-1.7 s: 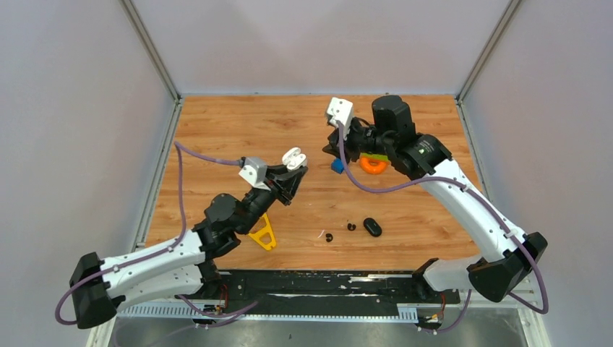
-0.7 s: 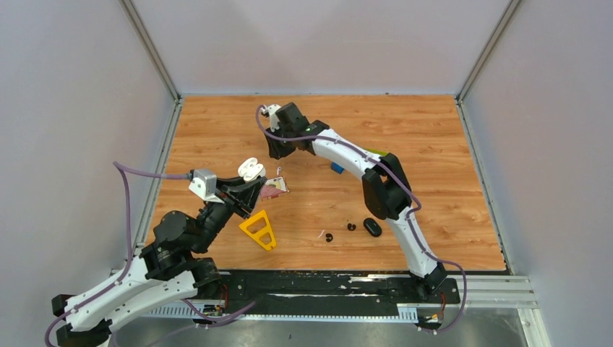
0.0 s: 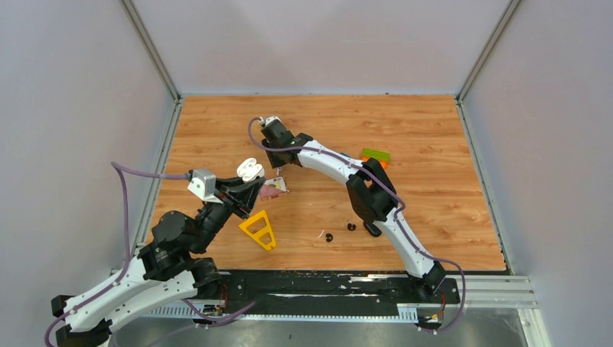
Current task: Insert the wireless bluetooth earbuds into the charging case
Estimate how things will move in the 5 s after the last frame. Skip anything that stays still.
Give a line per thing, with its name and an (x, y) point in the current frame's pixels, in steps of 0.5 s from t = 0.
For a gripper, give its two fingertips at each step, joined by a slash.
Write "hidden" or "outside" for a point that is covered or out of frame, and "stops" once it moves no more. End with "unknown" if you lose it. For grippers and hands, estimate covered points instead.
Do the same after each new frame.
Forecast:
white charging case: (250, 171) (251, 171) (251, 172) (252, 173) (251, 173) (256, 175) (265, 177) (275, 178) stops
white earbud: (280, 172) hidden hidden hidden hidden hidden hidden hidden (334, 206) stops
robot's left gripper: (260, 174)/(265, 176) (261, 175)/(266, 178) (261, 176)/(266, 178) (261, 177)/(266, 180) (260, 177)/(265, 180) (264, 179)/(269, 182) (270, 180)/(274, 183) (282, 183)/(286, 186) stops
robot's right gripper: (275, 161)/(281, 159) (278, 167)/(283, 165) (276, 169)/(282, 167) (277, 172)/(283, 170) (278, 171)/(281, 169) (302, 178)/(306, 177) (319, 190)/(323, 189) (331, 190)/(335, 190) (333, 203)/(337, 203) (328, 191)/(342, 187) (345, 202)/(342, 188)

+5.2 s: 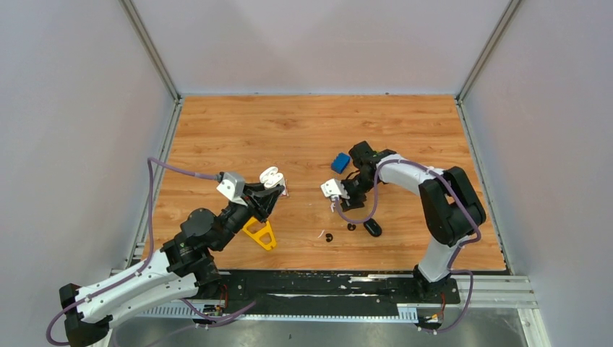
white charging case: (272, 177) (270, 178) (267, 178) (266, 178) (273, 182) (291, 191) (296, 188) (298, 183) stops
robot's left gripper: (279, 182)/(283, 185) (276, 182)/(281, 185) (275, 182)/(279, 185) (274, 182)/(279, 185) (276, 184)/(280, 187) (296, 197)/(300, 199) (303, 191)/(307, 194) (307, 189)/(311, 192) stops
robot's right gripper: (343, 211)/(338, 200) (337, 209)/(332, 201) (336, 210)/(331, 203) (336, 210)/(331, 204) (338, 211)/(336, 207) (325, 177)/(324, 172) (324, 165)/(323, 160) (321, 171)/(319, 166) (316, 173)/(314, 168) stops

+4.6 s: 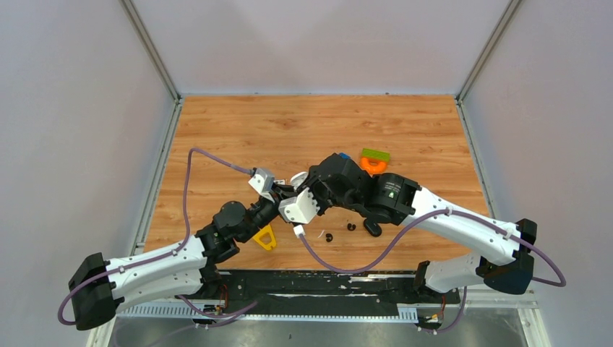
white charging case: (300, 181) (299, 179) (298, 177) (298, 174) (297, 174) (297, 174) (295, 174) (294, 173) (295, 172) (298, 181) (304, 198)
robot's left gripper: (308, 187)/(311, 190) (307, 186)/(311, 189) (305, 186)/(309, 189) (304, 180)/(308, 184) (304, 180)/(308, 184) (304, 180)/(308, 184) (302, 179)/(306, 182) (301, 179)/(305, 182) (300, 177)/(305, 181) (303, 186)/(307, 190) (308, 202)/(310, 208)
robot's right gripper: (313, 174)/(311, 169) (313, 174)/(310, 170) (314, 171)/(311, 168) (309, 169)/(306, 167) (307, 170)/(304, 168) (307, 170)/(304, 168) (307, 167)/(304, 166) (306, 172)/(303, 171) (312, 174)/(300, 166) (326, 174)/(319, 156) (336, 198)/(333, 192)

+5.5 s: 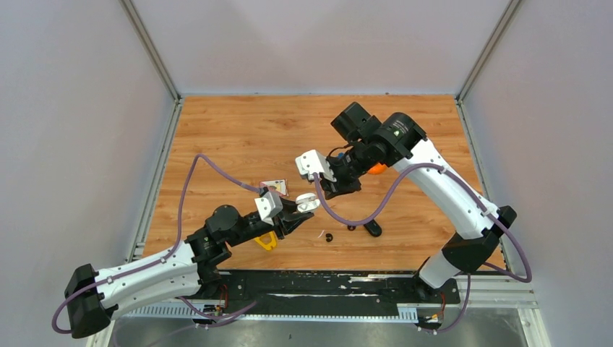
white charging case: (307, 202) (307, 202) (306, 202) (306, 202) (305, 203) (305, 203) (304, 203) (303, 203) (303, 203) (305, 200) (320, 198)
robot's left gripper: (311, 207)/(313, 212) (311, 206)/(314, 212) (311, 206)/(314, 211) (311, 205)/(314, 211) (312, 206)/(315, 212) (313, 208)/(315, 214) (312, 208)/(314, 213) (310, 205)/(312, 211) (310, 204)/(313, 209) (311, 204)/(313, 210) (321, 203)/(325, 205)
robot's right gripper: (327, 198)/(326, 195) (322, 206)/(321, 203) (322, 202)/(321, 200) (327, 205)/(322, 193) (321, 210)/(316, 201) (319, 207)/(314, 200) (318, 205)/(315, 199) (316, 201)/(314, 196) (314, 198)/(310, 186) (317, 204)/(308, 179) (349, 187)/(350, 169)

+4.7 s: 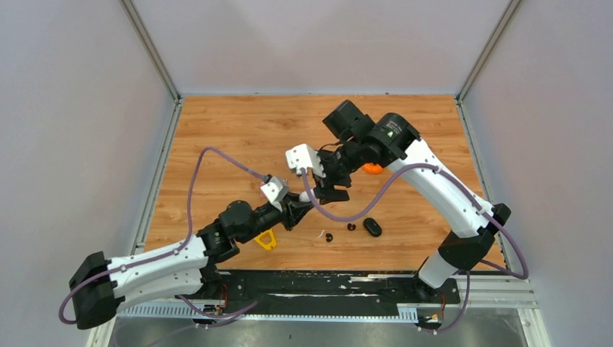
white charging case: (306, 197) (333, 199) (330, 203) (327, 206) stops
black charging case: (373, 227) (373, 227) (372, 227) (371, 228) (371, 228) hidden (361, 221) (363, 221) (370, 225) (377, 228) hidden
robot's left gripper: (312, 198)/(315, 202) (333, 204)/(337, 205) (328, 209)/(334, 208) (311, 216)/(319, 214) (293, 200)/(303, 200) (288, 204)/(299, 205) (289, 205)/(299, 206) (281, 202)/(291, 203) (283, 208)/(292, 209) (289, 208)/(298, 209) (289, 206)/(298, 207)
robot's right gripper: (322, 201)/(315, 178) (368, 205)/(372, 192) (374, 225)/(383, 212) (379, 219)/(389, 205) (379, 236)/(383, 220) (364, 233)/(367, 216) (351, 216)/(354, 197) (350, 215)/(353, 198) (369, 223)/(374, 206) (385, 224)/(380, 203) (384, 233)/(375, 218)

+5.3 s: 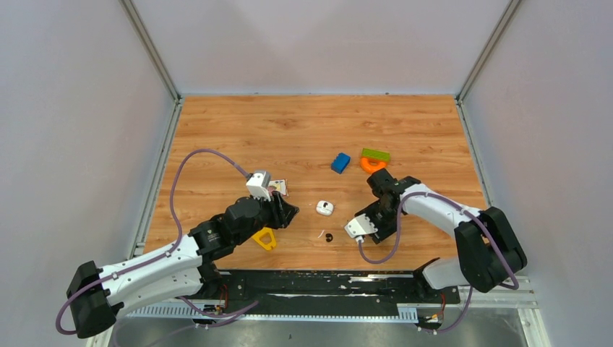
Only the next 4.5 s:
robot's left gripper: (288, 206)/(297, 208) (291, 210)/(300, 211) (326, 211)/(333, 214) (352, 193)/(360, 195) (356, 197)/(361, 197) (359, 196)/(363, 197) (338, 221)/(341, 225) (334, 216)/(336, 222) (335, 216)/(337, 222) (338, 222)/(339, 228)
robot's right gripper: (382, 233)/(372, 220) (382, 233)/(376, 222) (367, 203)/(366, 189) (364, 202)/(363, 189) (365, 201)/(363, 188) (365, 202)/(364, 188) (353, 190)/(351, 173) (347, 217)/(344, 205) (345, 219)/(342, 206) (342, 213)/(340, 202)

